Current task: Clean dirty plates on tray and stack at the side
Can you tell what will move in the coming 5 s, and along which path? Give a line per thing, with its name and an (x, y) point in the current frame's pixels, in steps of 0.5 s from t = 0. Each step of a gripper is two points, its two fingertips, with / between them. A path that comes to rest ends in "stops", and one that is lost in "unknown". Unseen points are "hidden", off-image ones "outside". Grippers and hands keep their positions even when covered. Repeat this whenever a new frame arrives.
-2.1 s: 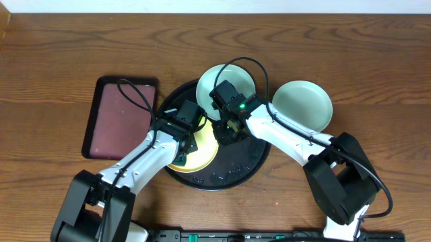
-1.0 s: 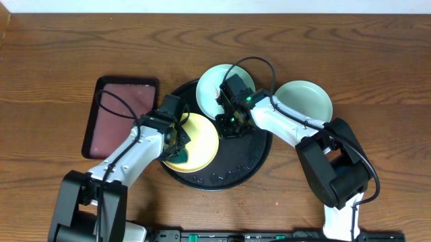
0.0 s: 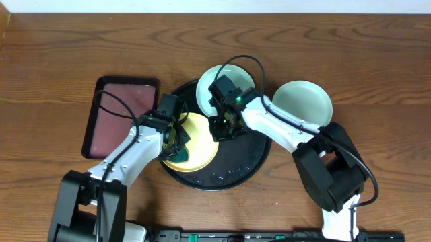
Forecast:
yellow plate: (189, 143) (189, 143) (189, 142) (189, 142) (188, 142) (188, 142) (188, 143) (193, 130) (211, 121) (226, 101) (244, 86)
green and yellow sponge: (178, 148) (178, 147) (179, 144) (179, 144) (176, 137) (167, 106) (147, 111) stops
robot's left gripper: (175, 145)/(176, 144) (175, 144)/(176, 143) (176, 141)/(177, 141) (175, 140)/(177, 140) (183, 140)/(184, 140) (168, 102)/(169, 101) (142, 105)/(143, 105) stops
robot's right gripper: (216, 137)/(217, 137) (217, 138)/(217, 138) (217, 138)/(217, 138) (217, 138)/(217, 138) (216, 138)/(216, 138) (214, 140)/(219, 139) (216, 139)/(216, 139) (223, 119)/(223, 119) (248, 104)/(248, 104) (254, 97)/(254, 97) (268, 87)/(268, 87)

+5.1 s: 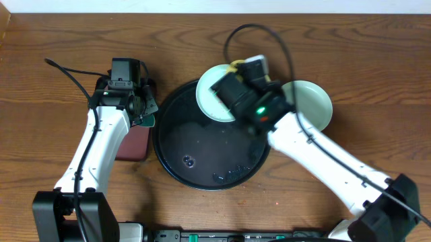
yellow plate: (248, 84) (302, 78) (302, 98) (302, 108) stops
mint green plate: (226, 93) (226, 93) (226, 93) (226, 93) (226, 93) (225, 93) (224, 97) (211, 121) (204, 131) stops
green and yellow sponge: (147, 111) (147, 111) (147, 111) (147, 111) (147, 110) (147, 110) (147, 110) (147, 112) (151, 112) (159, 113) (168, 116)
robot's left gripper: (141, 106)/(142, 105) (141, 106)/(142, 105) (141, 105)/(142, 105) (141, 105)/(142, 105) (141, 104)/(142, 103) (141, 105)/(143, 104) (142, 105)/(143, 105) (142, 106)/(143, 105) (142, 108)/(143, 107) (157, 107)/(159, 107) (172, 111)/(173, 110)
robot's right gripper: (274, 86)/(274, 86) (335, 84)/(335, 84) (330, 105)/(330, 105) (325, 95)/(333, 98) (268, 75)/(278, 74) (245, 91)/(254, 90) (250, 91)/(250, 91) (237, 113)/(237, 113) (222, 121)/(232, 119) (229, 118)/(229, 118) (227, 118)/(231, 118)

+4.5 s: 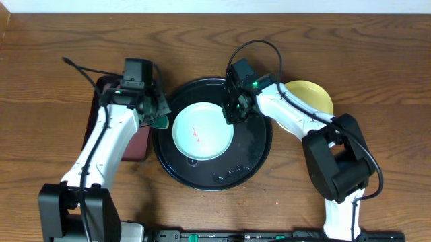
mint green plate: (203, 131) (202, 131) (201, 130) (201, 130) (201, 129) (200, 129) (199, 128) (198, 125) (198, 124) (201, 122) (220, 115)
green and yellow sponge: (159, 113) (168, 116) (177, 119) (190, 129) (195, 132) (192, 130) (195, 126) (202, 123) (186, 119) (170, 111) (153, 108)
robot's left gripper: (157, 107)/(159, 107) (172, 111)/(173, 110) (174, 114)/(175, 114) (186, 125)/(187, 125) (203, 131)/(204, 131) (181, 125)/(183, 125) (203, 126)/(204, 126) (200, 118)/(201, 118) (179, 119)/(181, 119) (160, 105)/(162, 105) (144, 103)/(146, 103)
robot's right gripper: (229, 118)/(229, 118) (227, 118)/(231, 118) (228, 121)/(228, 121) (228, 121)/(228, 121) (228, 120)/(228, 120) (227, 120)/(227, 120) (227, 121)/(227, 121) (226, 119)/(226, 119) (226, 119)/(226, 119) (227, 121)/(227, 121) (246, 105)/(246, 105)

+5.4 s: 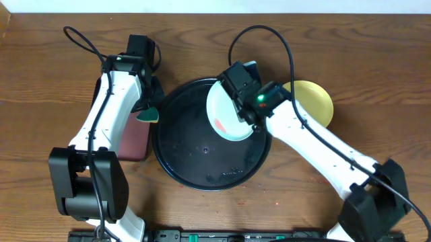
mint green plate: (232, 110) (240, 94) (242, 87) (234, 95) (226, 109) (218, 123) (210, 132) (201, 126) (201, 122) stops
green and yellow sponge: (150, 106) (150, 106) (150, 106) (150, 106) (150, 106) (150, 106) (151, 106) (154, 106) (174, 120) (190, 128) (189, 126)
robot's left gripper: (145, 102)/(146, 102) (145, 102)/(146, 102) (145, 102)/(146, 102) (145, 103)/(146, 102) (145, 103)/(146, 102) (145, 103)/(146, 102) (145, 102)/(146, 102) (150, 102)/(151, 102) (175, 120)/(176, 120) (191, 124)/(192, 124) (191, 117)/(193, 117)
robot's right gripper: (257, 99)/(257, 99) (259, 92)/(259, 92) (259, 87)/(259, 87) (248, 94)/(248, 94) (231, 117)/(234, 116) (222, 112)/(233, 108) (223, 116)/(232, 112) (228, 114)/(228, 114) stops

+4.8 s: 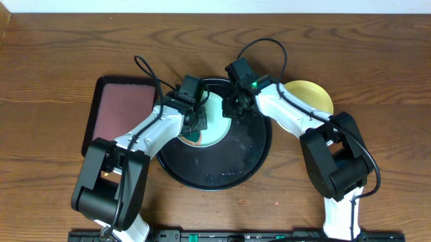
mint green plate: (201, 119) (200, 119) (198, 120) (204, 122) (224, 109) (239, 95) (248, 85) (270, 88) (307, 98) (306, 104) (302, 106)
green and yellow sponge: (195, 128) (180, 123) (165, 117) (148, 115) (146, 117) (146, 117) (146, 117) (146, 117) (146, 117) (141, 118) (133, 117)
robot's left gripper: (193, 122)/(194, 122) (175, 96)/(176, 96) (154, 96)/(155, 95) (139, 107)/(140, 107) (141, 113)/(142, 113) (141, 113)/(142, 113) (141, 113)/(142, 113) (141, 114)/(142, 113) (141, 114)/(142, 113) (138, 110)/(139, 109) (121, 110)/(122, 110)
robot's right gripper: (230, 112)/(230, 112) (229, 115)/(234, 115) (226, 122)/(226, 122) (229, 120)/(229, 120) (253, 101)/(253, 101) (261, 91)/(261, 91) (270, 83)/(270, 83) (298, 86)/(298, 86) (348, 101)/(348, 101) (328, 112)/(339, 117) (304, 90)/(336, 99)

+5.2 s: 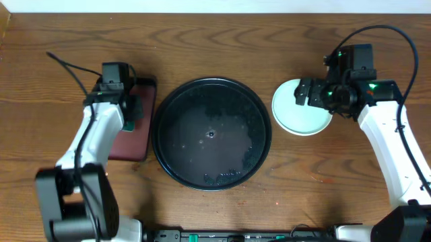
robot's left gripper: (124, 110)/(125, 110) (116, 119)/(139, 117) (92, 98)/(120, 92) (91, 97)/(120, 91) (91, 97)/(120, 91) (91, 97)/(120, 91) (91, 98)/(120, 91) (91, 98)/(120, 91) (91, 105)/(119, 97) (111, 135)/(138, 130) (112, 140)/(139, 136)
robot's right gripper: (295, 92)/(327, 99) (293, 94)/(326, 100) (330, 85)/(372, 91) (360, 112)/(409, 117) (357, 112)/(400, 122) (331, 133)/(366, 139) (329, 134)/(362, 140) stops

